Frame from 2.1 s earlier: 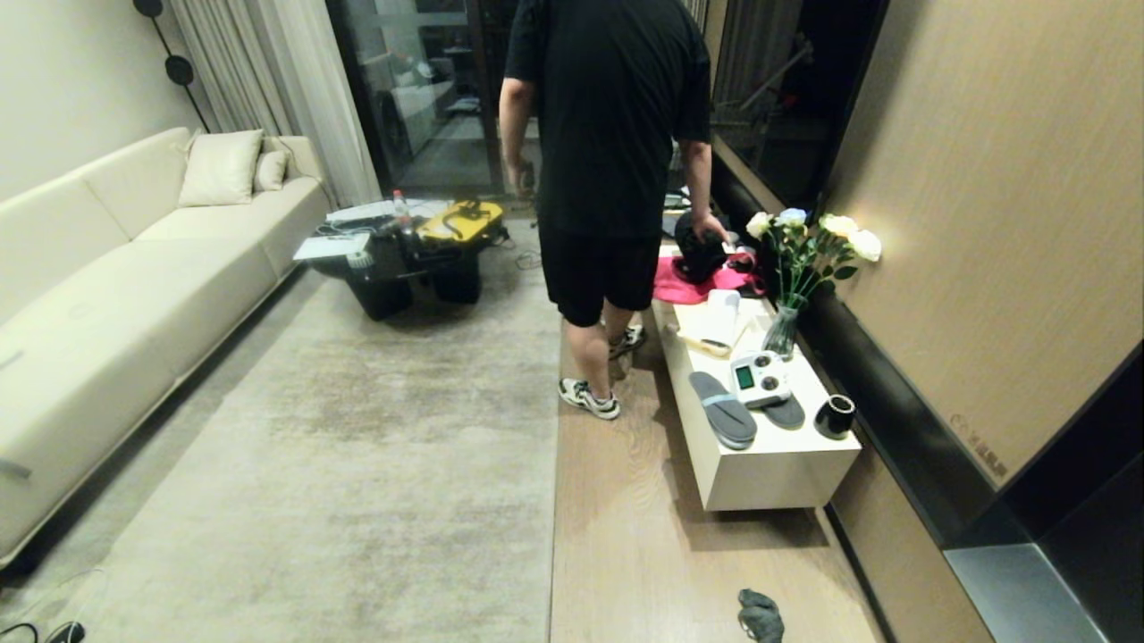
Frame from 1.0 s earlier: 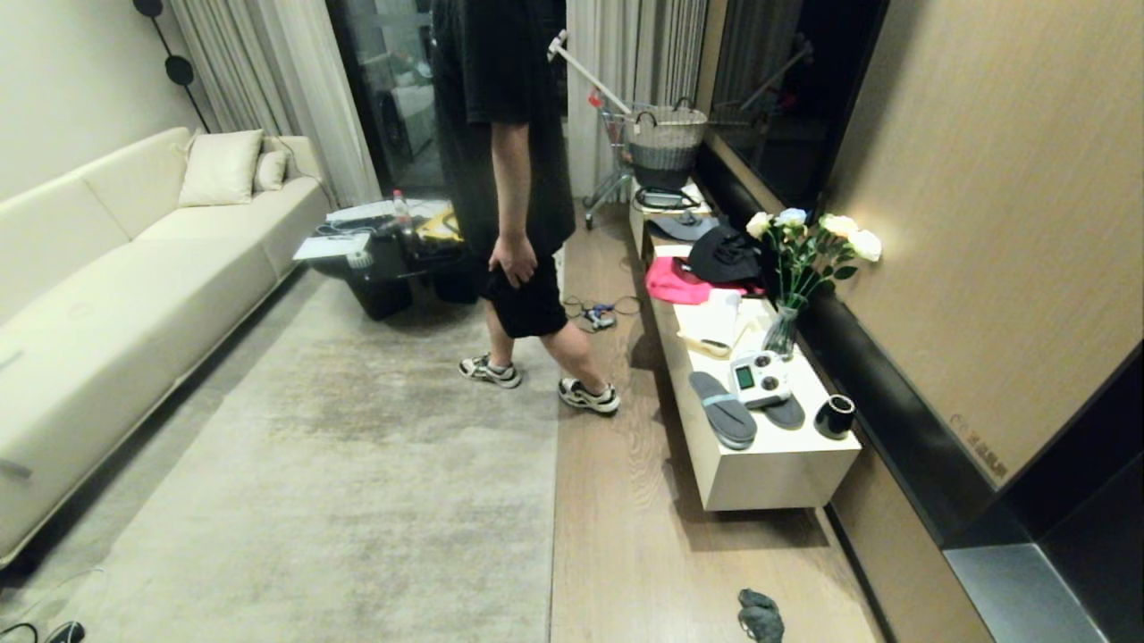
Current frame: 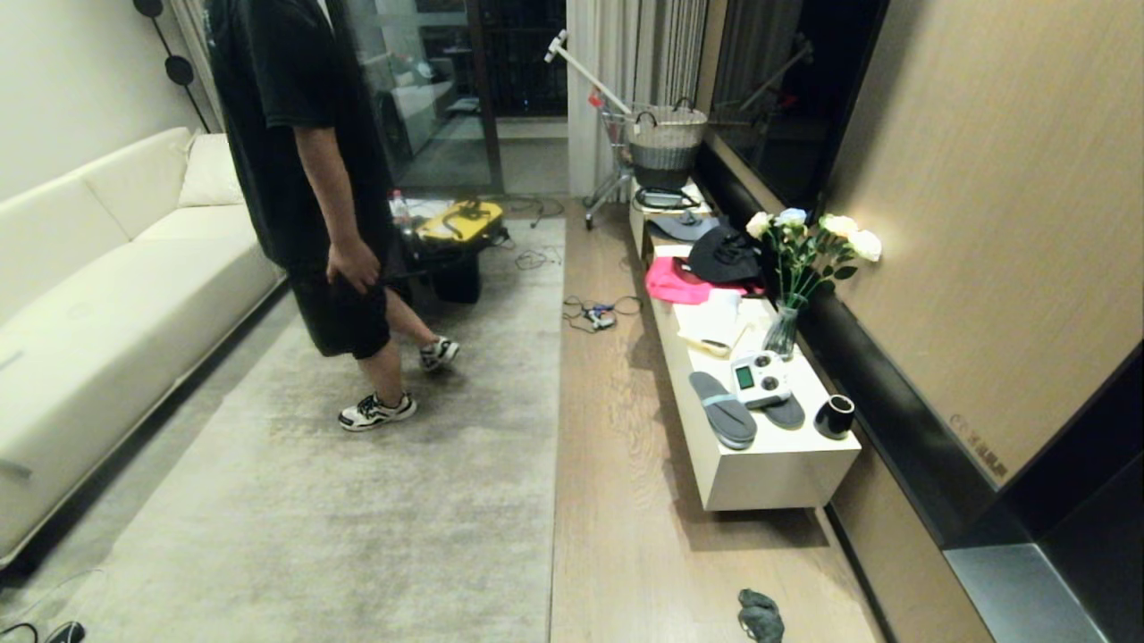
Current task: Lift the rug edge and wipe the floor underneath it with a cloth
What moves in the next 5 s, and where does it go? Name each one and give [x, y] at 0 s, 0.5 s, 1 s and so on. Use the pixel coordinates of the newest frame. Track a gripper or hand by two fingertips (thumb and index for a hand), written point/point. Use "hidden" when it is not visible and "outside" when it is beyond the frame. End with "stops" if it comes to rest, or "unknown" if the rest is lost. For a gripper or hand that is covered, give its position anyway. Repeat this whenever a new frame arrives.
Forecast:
black smartphone: hidden hidden [116, 223] hidden hidden [256, 183] [250, 189] [268, 204] [280, 207] [284, 202] [281, 193]
hand on the left: [332, 280]/[361, 293] [222, 257]/[231, 272] [127, 238]/[118, 254] outside outside [258, 177]/[263, 192] [252, 184]/[256, 198] [267, 194]/[271, 213] [282, 199]/[284, 213] [290, 193]/[289, 207] [286, 186]/[288, 200]
hand on the right: outside outside [308, 192]/[318, 197] [274, 177]/[276, 188] [235, 205]/[242, 213] [194, 218]/[203, 225] [186, 220]/[195, 225] [193, 224]/[201, 232] [289, 221]/[301, 222] [317, 221]/[326, 219] [291, 211]/[297, 218]

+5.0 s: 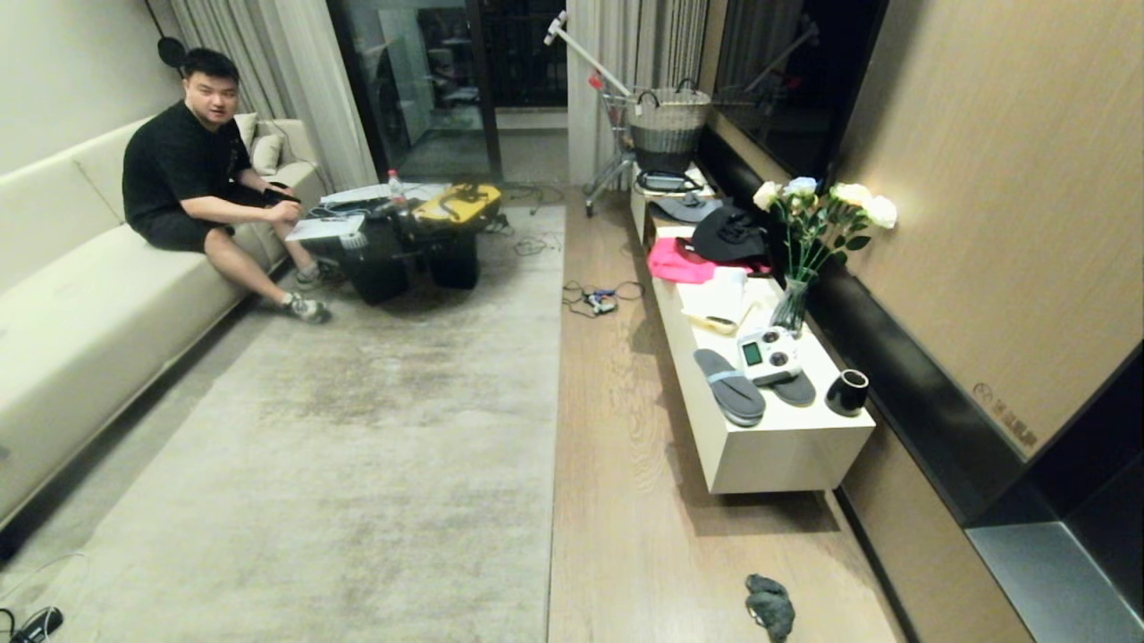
dark gray cloth: [770, 606] [774, 600] [780, 589] [788, 578] [796, 566] [804, 554] [805, 553] [806, 552] [806, 551] [807, 543] [809, 518]
black cap: [729, 234] [731, 226] [734, 209] [737, 195] [740, 180] [743, 165] [744, 164] [744, 162] [744, 160] [746, 150] [759, 101]
black smartphone: [281, 193] [250, 190] [259, 158] [264, 149] [268, 145] [271, 140] [281, 165] [282, 161] [282, 158] [275, 148] [250, 102]
hand on the left: [286, 186]/[288, 200] [257, 181]/[258, 197] [267, 152]/[265, 167] [278, 141]/[281, 151] [289, 133]/[297, 138] [300, 126]/[314, 124] [313, 132]/[328, 130] [308, 123]/[322, 122] [297, 126]/[311, 124] [257, 124]/[270, 131] [237, 75]/[252, 83]
hand on the right: [291, 211]/[297, 218] [191, 207]/[194, 225] [209, 149]/[211, 158] [229, 138]/[235, 148] [247, 135]/[258, 148] [265, 132]/[281, 148] [287, 154]/[296, 167] [286, 149]/[300, 154] [280, 142]/[292, 149] [256, 127]/[267, 140] [233, 80]/[246, 91]

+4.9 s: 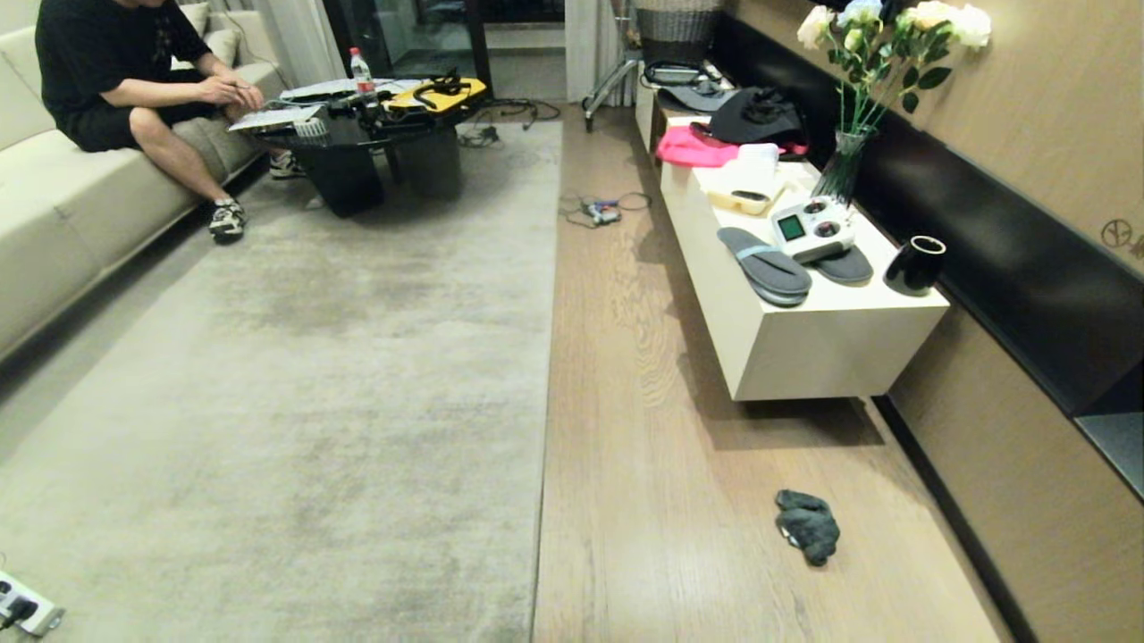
dark gray cloth: [808, 525] [811, 498] [818, 472] [826, 447] [835, 422] [849, 398] [865, 374] [885, 352] [912, 329] [945, 305] [985, 282]
black cap: [754, 116] [771, 61] [786, 11] hidden hidden hidden hidden hidden hidden hidden hidden
black smartphone: [256, 116] [234, 64] [211, 16] hidden hidden hidden hidden hidden hidden hidden hidden
hand on the left: [241, 86]/[256, 95] [225, 47]/[242, 51] outside outside outside outside outside outside outside outside outside
hand on the right: [236, 89]/[248, 102] [226, 54]/[240, 63] [193, 5]/[207, 11] outside outside outside outside outside outside outside outside

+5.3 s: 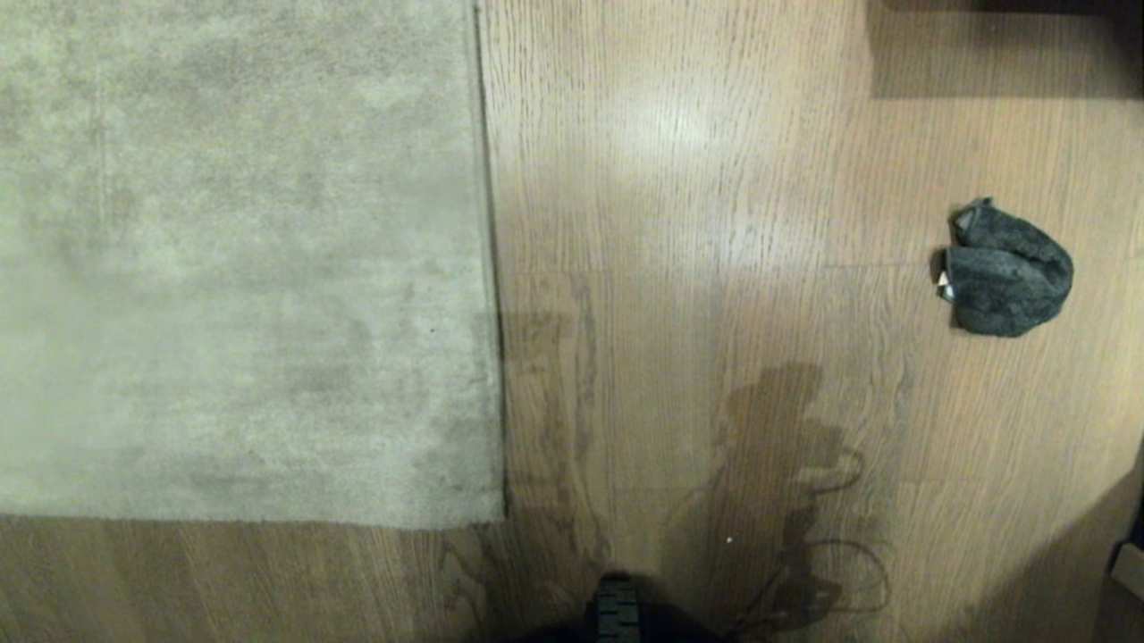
robot's right gripper: outside outside outside outside outside outside [1120, 491]/outside [1045, 401]/[1138, 410] [1047, 320]/outside [1053, 301]/outside [1053, 277]/outside

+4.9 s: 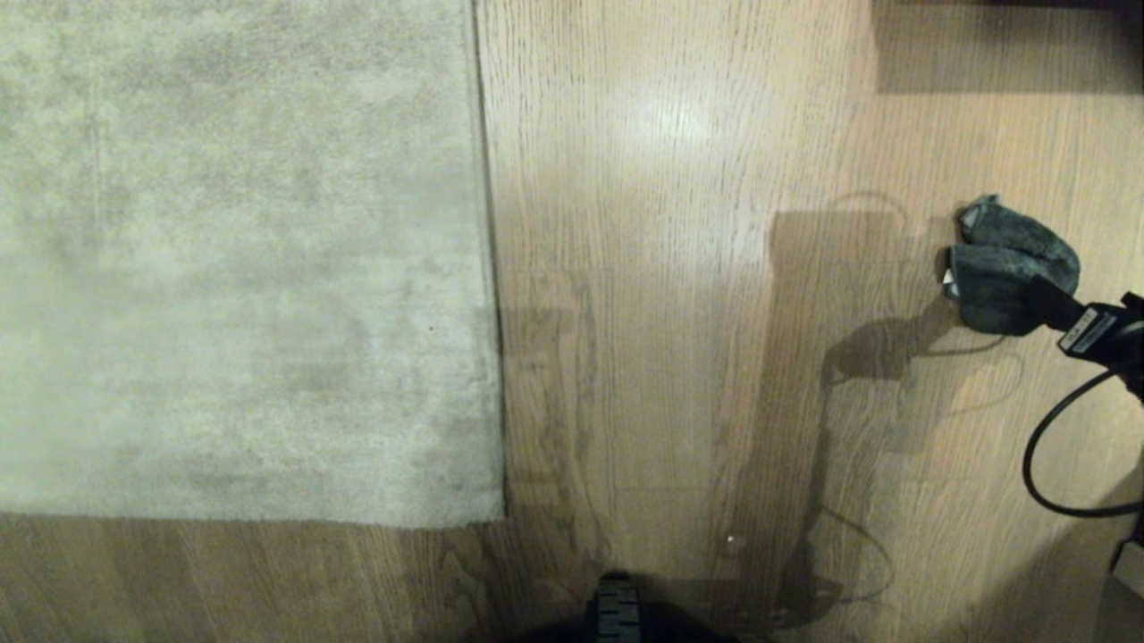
dark gray cloth: [1010, 268] [1010, 268] [1010, 268] [1014, 265] [1021, 260] [1027, 255] [1044, 251] [1063, 257] [1087, 264] [1108, 280] [1122, 309]
robot's right gripper: [1057, 281]/outside [1044, 277]/[1142, 300] [1035, 280]/[1129, 303] [1042, 280]/[1111, 298] [1078, 285]/[1080, 286] [1091, 273]/[1094, 274] [1120, 262]/[1123, 263] [1134, 277]/[1138, 277] outside outside outside

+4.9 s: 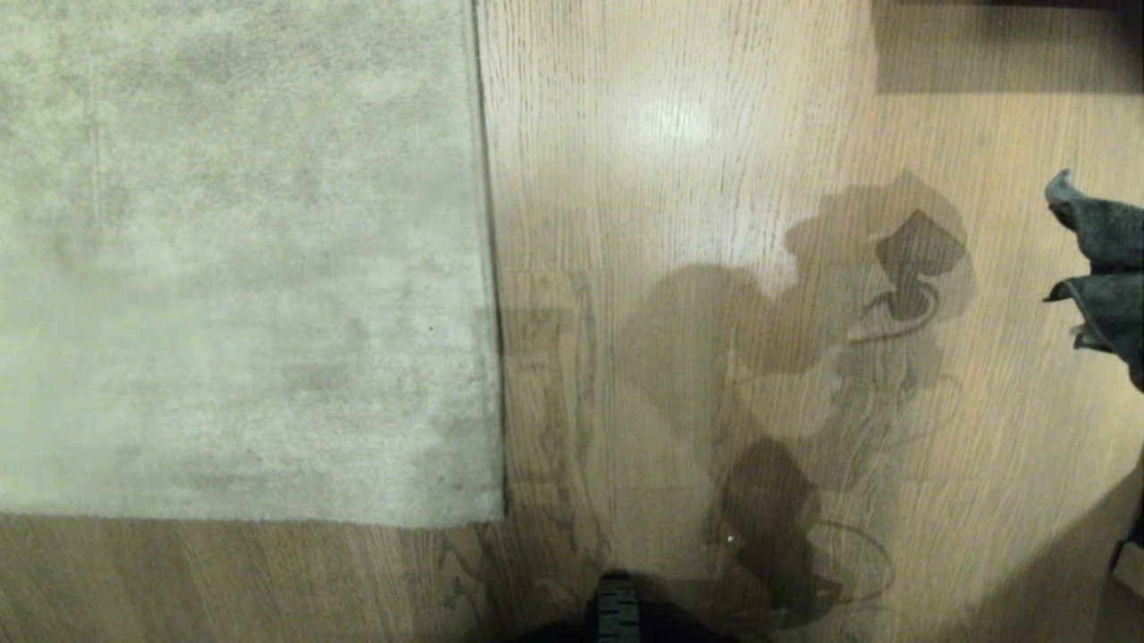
dark gray cloth: [1122, 295] [1121, 349] [1120, 404] [1118, 459] [1100, 514] [1084, 564] stops

